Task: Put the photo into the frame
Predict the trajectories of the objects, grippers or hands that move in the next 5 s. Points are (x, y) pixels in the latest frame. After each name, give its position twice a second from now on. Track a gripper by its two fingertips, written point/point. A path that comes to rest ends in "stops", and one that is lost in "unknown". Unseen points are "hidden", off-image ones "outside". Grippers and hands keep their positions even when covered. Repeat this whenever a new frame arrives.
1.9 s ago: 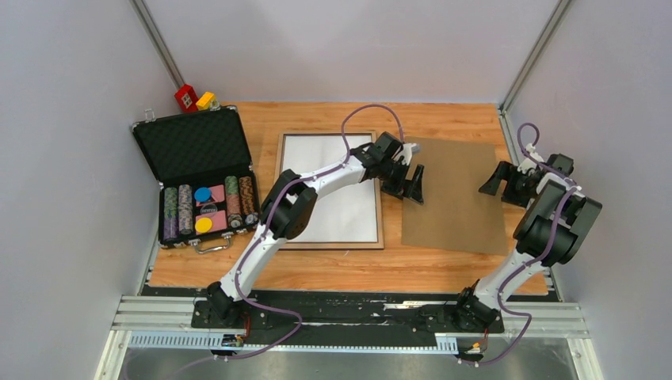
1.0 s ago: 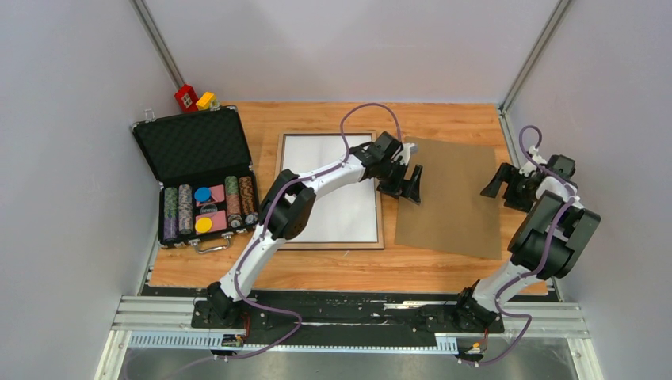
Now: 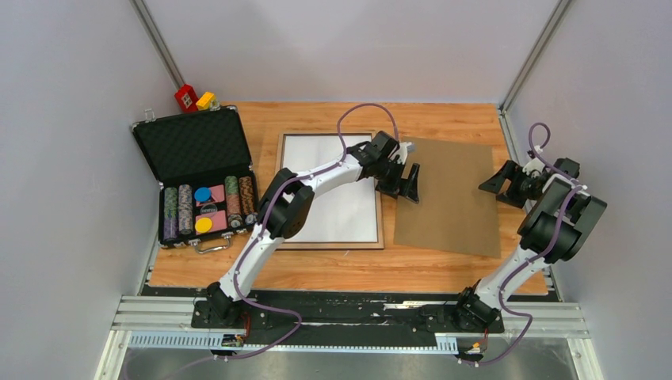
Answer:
brown backing board: (447, 195) (446, 190) (444, 186) (441, 184) (442, 184) (447, 184) (449, 179) (448, 172) (447, 165) (441, 164) (430, 165)
robot's left gripper: (399, 198)/(419, 203) (396, 198)/(416, 201) (393, 197)/(413, 201) (391, 197)/(412, 201) (393, 197)/(414, 201) (396, 197)/(416, 201) (398, 198)/(418, 202) (398, 198)/(418, 203) (396, 180)/(417, 181) (396, 161)/(416, 160) (404, 159)/(424, 153)
robot's right gripper: (479, 186)/(494, 196) (483, 175)/(497, 182) (480, 179)/(493, 178) (478, 179)/(489, 173) (471, 180)/(479, 180) (471, 176)/(477, 183) (478, 171)/(480, 174) (481, 161)/(481, 161) (471, 153)/(471, 153) (456, 148)/(459, 149) (442, 147)/(452, 151)

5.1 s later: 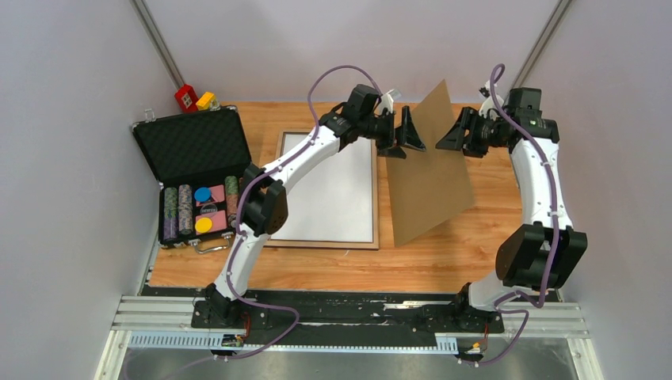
brown backing board: (427, 165) (419, 163) (411, 161) (403, 161) (396, 161) (389, 161) (386, 161) (381, 162) (375, 166) (375, 170) (374, 174)
robot's left gripper: (407, 156)/(426, 149) (404, 153)/(423, 144) (394, 132)/(412, 124) (396, 130)/(414, 121) (390, 139)/(410, 129) (382, 138)/(402, 129) (373, 142)/(394, 133) (369, 142)/(391, 133) (365, 143)/(387, 134) (364, 151)/(377, 145) (357, 155)/(367, 150)
robot's right gripper: (437, 146)/(449, 150) (421, 145)/(432, 148) (411, 147)/(423, 149) (395, 155)/(406, 155) (391, 158)/(400, 158) (388, 161)/(395, 161) (387, 162)/(395, 161) (387, 164)/(394, 162) (387, 166)/(392, 164) (388, 166)/(394, 164) (393, 167)/(401, 166)

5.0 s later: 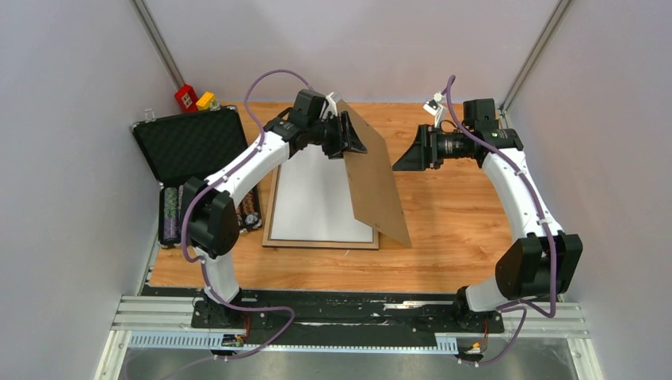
brown backing board: (374, 174) (378, 176) (380, 177) (387, 180) (388, 181) (387, 182) (387, 182) (382, 177) (367, 170) (326, 166) (293, 165)
robot's left gripper: (356, 155)/(367, 150) (356, 156)/(360, 155) (356, 156)/(364, 153) (361, 160)/(367, 156) (362, 160)/(368, 156) (362, 162)/(368, 158) (366, 160)/(366, 160) (365, 164)/(365, 164) (340, 150)/(340, 150) (296, 148)/(296, 148) (262, 151)/(262, 151)
robot's right gripper: (393, 167)/(401, 166) (394, 168)/(402, 167) (397, 170)/(406, 168) (418, 176)/(430, 179) (422, 189)/(435, 195) (418, 187)/(428, 195) (417, 188)/(426, 196) (426, 181)/(434, 189) (428, 172)/(436, 180) (405, 171)/(417, 174) (375, 166)/(388, 166)

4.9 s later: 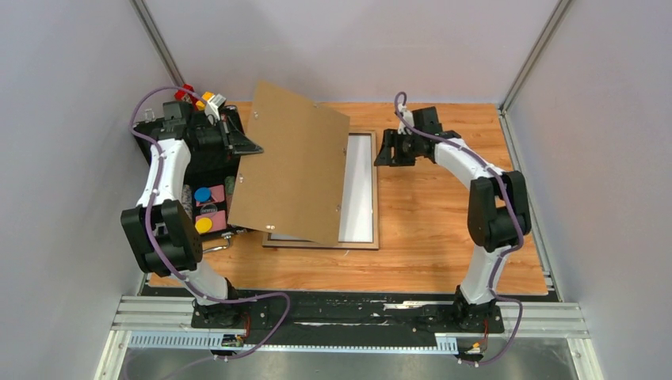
brown backing board: (293, 165) (293, 167) (292, 168) (291, 168) (300, 170) (327, 164) (348, 168) (352, 169) (357, 172) (359, 175) (358, 183)
wooden picture frame with white sheet: (326, 189) (326, 189) (326, 189) (327, 190) (335, 194) (351, 195) (357, 195) stops
robot's left gripper: (263, 150)/(263, 150) (261, 155)/(261, 155) (261, 155)/(261, 155) (260, 152)/(260, 152) (269, 156)/(269, 156) (293, 150)/(293, 150) (314, 152)/(314, 152) (317, 154)/(317, 154) (326, 159)/(326, 159) (327, 162)/(327, 162) (326, 169)/(326, 169)
robot's right gripper: (377, 163)/(391, 164) (372, 177)/(383, 177) (373, 177)/(379, 178) (374, 178)/(378, 178) (384, 184)/(387, 185) (402, 185)/(405, 186) (405, 181)/(412, 183) (418, 174)/(427, 177) (438, 169)/(447, 172) (440, 173)/(448, 176) (446, 174)/(453, 177)

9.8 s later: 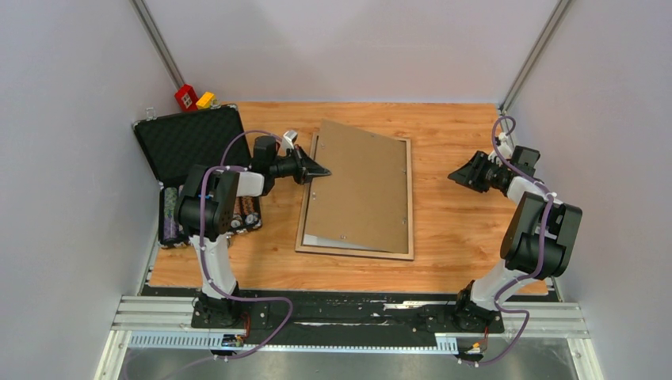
robot's left gripper: (331, 173)/(331, 173) (330, 175)/(331, 174) (328, 181)/(333, 174) (324, 187)/(336, 175) (321, 189)/(337, 177) (319, 192)/(339, 183) (317, 190)/(339, 184) (316, 190)/(339, 186) (311, 188)/(335, 186) (301, 170)/(326, 173) (296, 173)/(317, 178)
robot's right gripper: (450, 175)/(456, 179) (450, 175)/(457, 179) (450, 176)/(456, 180) (450, 176)/(457, 180) (450, 177)/(456, 180) (451, 177)/(457, 181) (451, 177)/(457, 180) (451, 177)/(457, 180) (451, 177)/(457, 180) (449, 175)/(458, 181) (428, 170)/(442, 174)

